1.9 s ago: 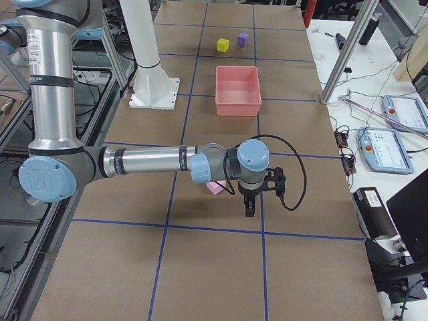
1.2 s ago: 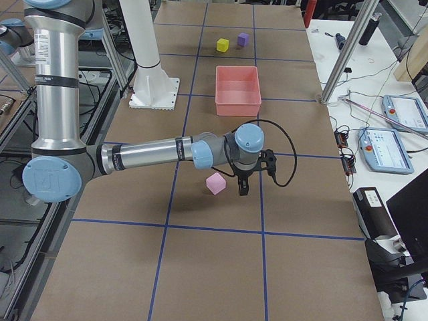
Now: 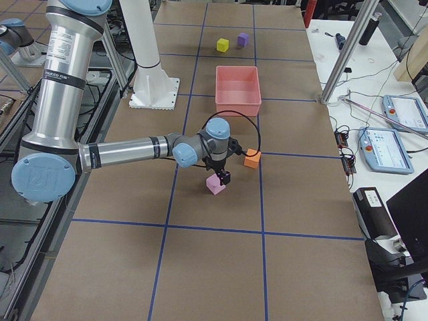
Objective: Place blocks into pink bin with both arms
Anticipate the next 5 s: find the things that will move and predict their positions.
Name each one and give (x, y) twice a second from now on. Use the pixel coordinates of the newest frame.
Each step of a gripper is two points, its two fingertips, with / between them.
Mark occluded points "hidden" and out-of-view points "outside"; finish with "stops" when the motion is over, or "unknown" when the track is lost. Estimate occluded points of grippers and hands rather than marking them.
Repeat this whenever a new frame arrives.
pink block: (216, 183) (215, 184) (215, 184) (213, 183) (216, 176) (233, 146) (239, 117) (236, 102) (233, 88) (233, 96) hidden
robot's left gripper: outside/(236, 0) outside/(236, 0) outside/(236, 0) outside/(237, 0) (240, 2)/(240, 6) (238, 17)/(238, 21) (234, 26)/(231, 30) (233, 27)/(230, 32) (231, 32)/(227, 38) (227, 38)/(222, 43) (225, 41)/(221, 47)
robot's right gripper: (209, 170)/(222, 184) (210, 173)/(223, 186) (212, 176)/(225, 189) (210, 179)/(219, 189) (212, 170)/(220, 179) (231, 142)/(237, 153) (237, 100)/(238, 111) (235, 82)/(235, 91) (233, 84)/(232, 92) (231, 82)/(231, 95) (233, 84)/(232, 97)

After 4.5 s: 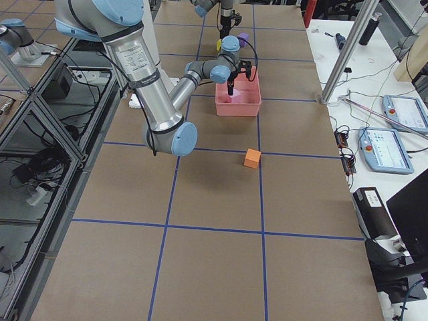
yellow block: (223, 45) (222, 46) (222, 48) (226, 51) (235, 55) (244, 60) (243, 68) (242, 70) (241, 74) (240, 80) (239, 85)
robot's left gripper: (227, 38)/(222, 44) (225, 41)/(221, 47) (223, 45)/(220, 49) (227, 48)/(227, 51) (236, 48)/(238, 52) (243, 61)/(245, 65) (241, 69)/(243, 74) (240, 69)/(242, 74) (238, 71)/(239, 77) stops
robot's right gripper: (231, 82)/(231, 95) (233, 84)/(232, 97) (247, 89)/(245, 104) (260, 118)/(258, 135) (265, 140)/(262, 156) (260, 153)/(255, 168) (253, 153)/(248, 167) (252, 147)/(248, 161) (251, 147)/(247, 162) (252, 151)/(248, 165) (255, 154)/(251, 168)

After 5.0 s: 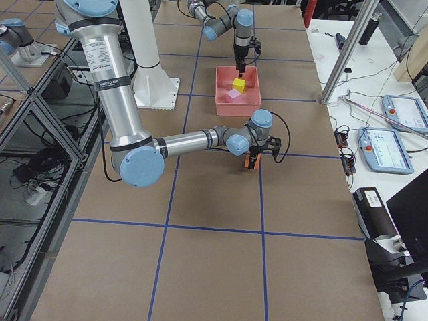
orange block: (253, 160) (254, 133) (255, 105) (252, 89) (245, 85) (242, 89) (245, 94) (248, 99) (251, 104) stops
robot's left gripper: (237, 70)/(239, 78) (235, 58)/(235, 64) (241, 33)/(239, 39) (250, 24)/(247, 29) (256, 25)/(253, 30) (255, 25)/(253, 31) (254, 28)/(250, 33) (250, 31)/(246, 36) (247, 34)/(242, 39) stops
robot's right gripper: (255, 154)/(251, 168) (256, 148)/(254, 158) (261, 109)/(259, 118) (251, 83)/(248, 92) (246, 84)/(243, 92) (243, 87)/(240, 94) (245, 83)/(241, 95) (249, 83)/(245, 96) (254, 93)/(252, 107) (257, 96)/(254, 111) (258, 103)/(256, 119)

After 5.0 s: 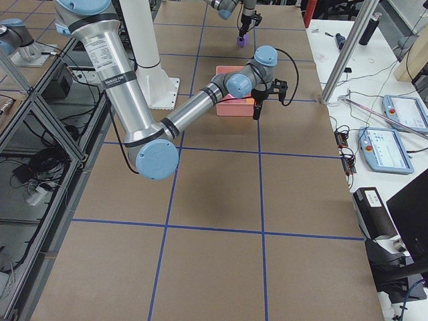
purple block: (242, 41) (241, 41) (235, 55) (227, 71) (223, 81) stops
robot's left gripper: (244, 35)/(240, 40) (243, 37)/(240, 41) (238, 48)/(238, 50) (226, 62)/(226, 65) (227, 59)/(226, 64) (233, 34)/(232, 39) (241, 5)/(238, 11) outside/(238, 2) stops
robot's right gripper: (258, 102)/(256, 117) (256, 119)/(255, 135) (253, 133)/(253, 151) (252, 134)/(253, 152) (252, 135)/(252, 153) (247, 145)/(246, 164) (232, 179)/(231, 201) (230, 186)/(228, 209) stops

